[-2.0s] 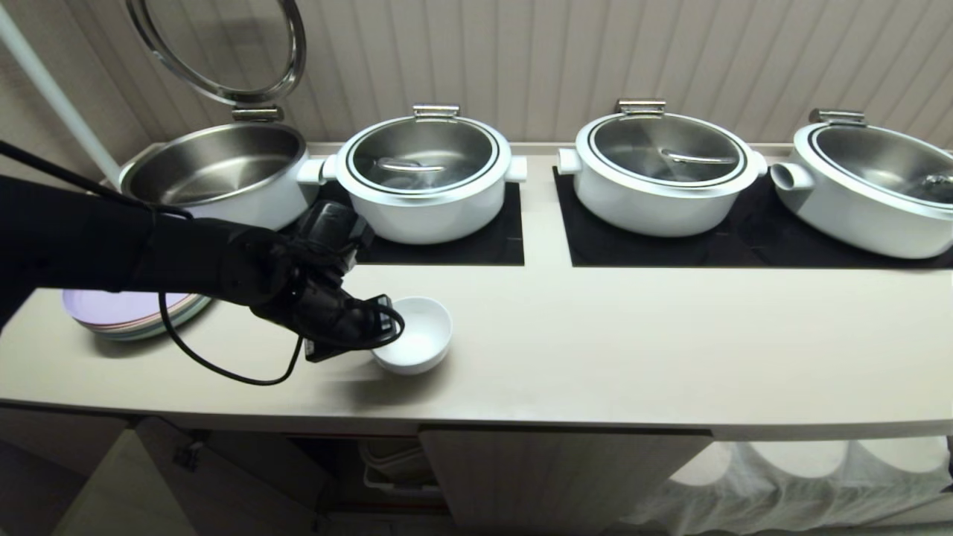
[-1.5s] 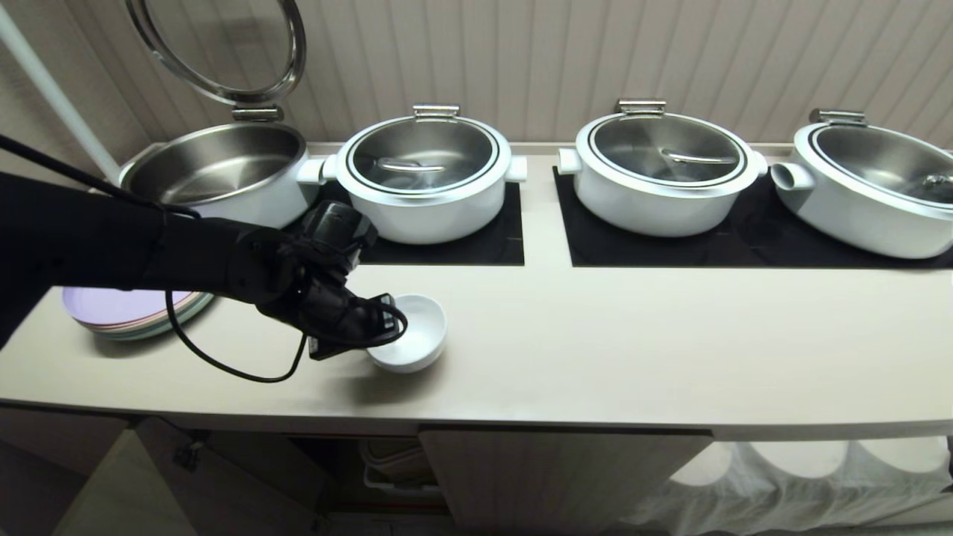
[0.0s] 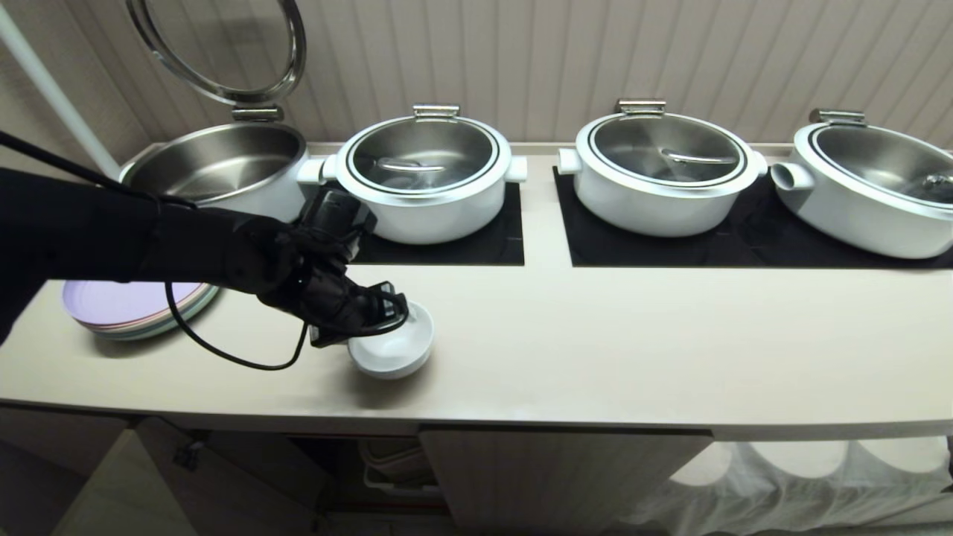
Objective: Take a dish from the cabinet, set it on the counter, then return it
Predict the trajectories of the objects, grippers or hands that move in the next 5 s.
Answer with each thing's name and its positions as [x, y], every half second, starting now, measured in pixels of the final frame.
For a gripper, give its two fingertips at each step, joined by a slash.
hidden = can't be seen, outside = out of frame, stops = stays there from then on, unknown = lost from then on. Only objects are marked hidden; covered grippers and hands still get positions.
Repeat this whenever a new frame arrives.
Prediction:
robot's left gripper: [344, 335]/[406, 315] [338, 330]/[403, 307] [322, 334]/[391, 310] [299, 334]/[360, 312] [258, 340]/[261, 339] [104, 449]/[108, 448] [58, 531]/[62, 530] outside outside outside outside

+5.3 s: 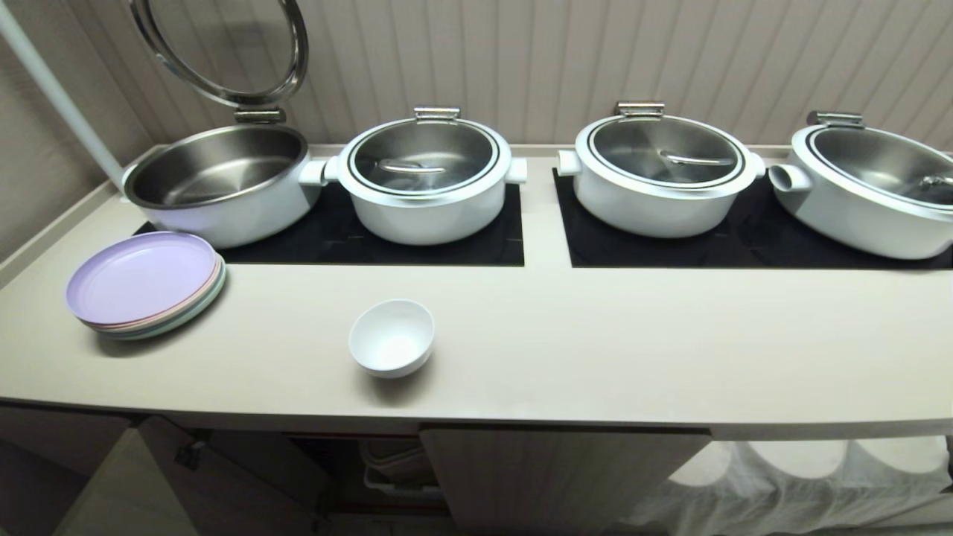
robot's left gripper: outside outside outside outside outside outside outside [91, 447]/[94, 447] [220, 370]/[223, 369] [293, 330]/[296, 330] [325, 305]/[327, 305]

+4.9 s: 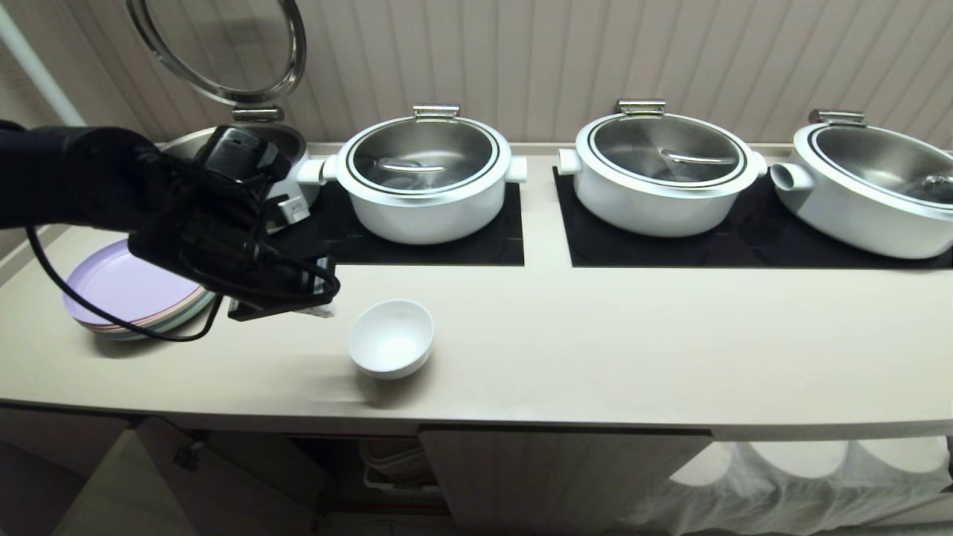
robot's left gripper: [320, 309]/[322, 308] [314, 309]/[341, 305] [298, 310]/[355, 301] [312, 320]/[376, 311] [319, 334]/[384, 326] [326, 343]/[391, 336] [327, 346]/[393, 339] [343, 342]/[384, 338] [361, 337]/[368, 336] [358, 332]/[365, 330] [343, 337]/[350, 335]

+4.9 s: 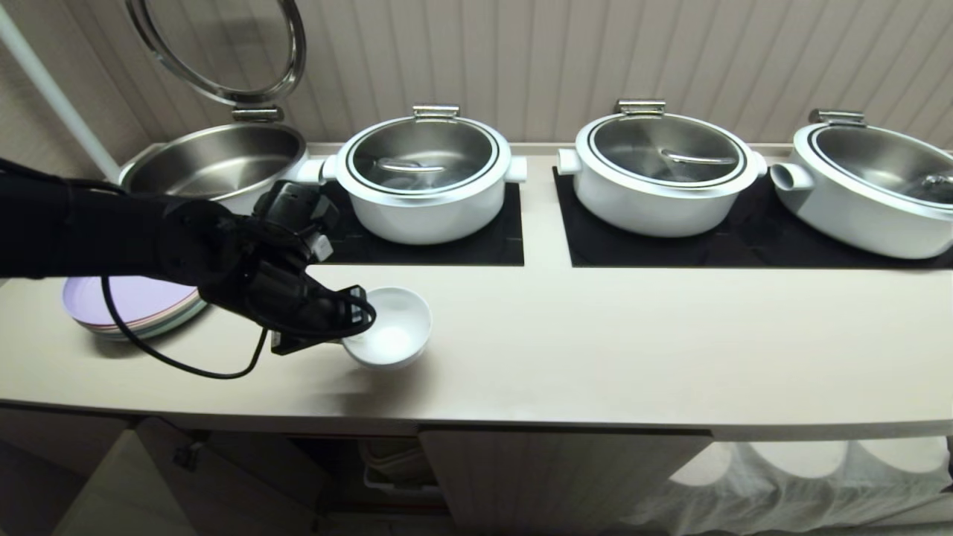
white bowl: [386, 328] [359, 334] [316, 356] [267, 411] [236, 444] [207, 481] [187, 530] [203, 535] [207, 535] stops
robot's left gripper: [346, 335]/[353, 333] [319, 348]/[327, 344] [277, 367]/[285, 362] [227, 425]/[236, 420] [188, 450]/[198, 445] [165, 480]/[175, 475] outside outside outside outside outside

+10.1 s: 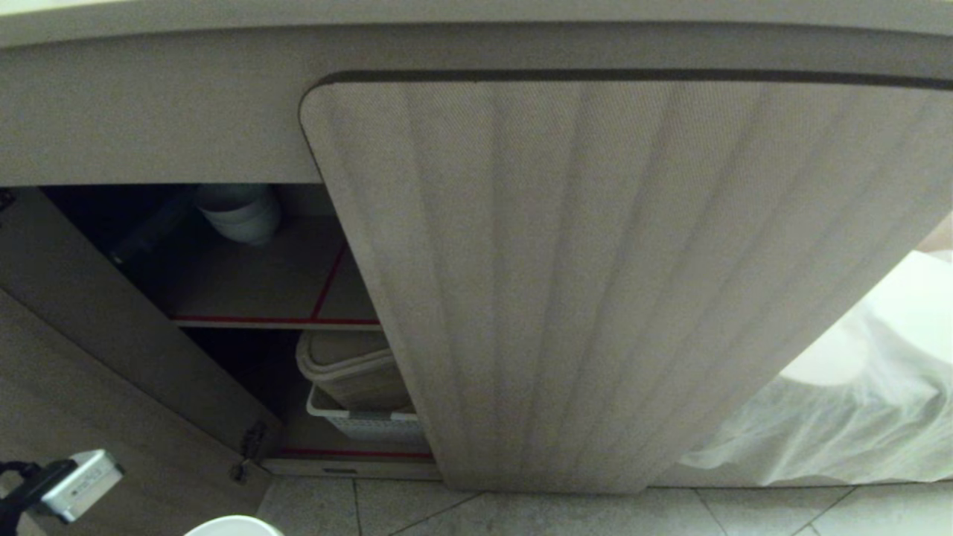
white bowl: [225, 535] [225, 535] [223, 535] [220, 535] [228, 493] [240, 439] [252, 386] [267, 364] [283, 342] [294, 329] [301, 328]
robot's left gripper: outside outside outside outside [179, 529]/[188, 526] [193, 451]/[202, 445] [215, 411]/[223, 404] [233, 391]/[240, 384] [257, 370]/[262, 363] [268, 358]/[272, 351] [274, 357]/[279, 350]

